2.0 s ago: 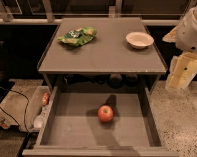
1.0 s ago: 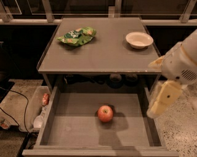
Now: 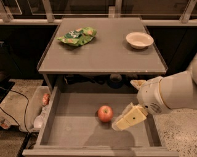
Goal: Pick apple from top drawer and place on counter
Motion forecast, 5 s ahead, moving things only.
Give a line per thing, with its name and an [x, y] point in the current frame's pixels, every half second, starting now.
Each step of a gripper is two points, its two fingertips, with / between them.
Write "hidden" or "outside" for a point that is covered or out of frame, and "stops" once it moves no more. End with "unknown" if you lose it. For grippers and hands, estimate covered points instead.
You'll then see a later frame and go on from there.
robot gripper: [115, 127]/[131, 82] [114, 125]/[131, 80] [107, 127]/[126, 83] [99, 129]/[119, 88] [95, 128]/[114, 91] [98, 126]/[116, 93] [100, 126]/[118, 96] [96, 128]/[114, 100] [94, 125]/[109, 103] [95, 122]/[106, 105] [95, 120]/[105, 106]

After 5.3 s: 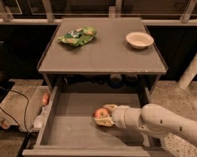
red apple: [102, 116] [102, 111] [102, 101] [107, 80] [112, 63] [115, 53] [113, 47] [111, 40] [108, 41] [104, 45] [100, 49]
robot gripper: [95, 119]/[104, 106] [95, 115]/[104, 102] [94, 105]/[104, 91] [98, 86]/[109, 69] [103, 69]/[114, 51] [105, 58]/[118, 40] [104, 50]/[116, 36] [102, 41]/[115, 30] [99, 41]/[112, 31] [96, 45]/[107, 35] [93, 50]/[103, 40]

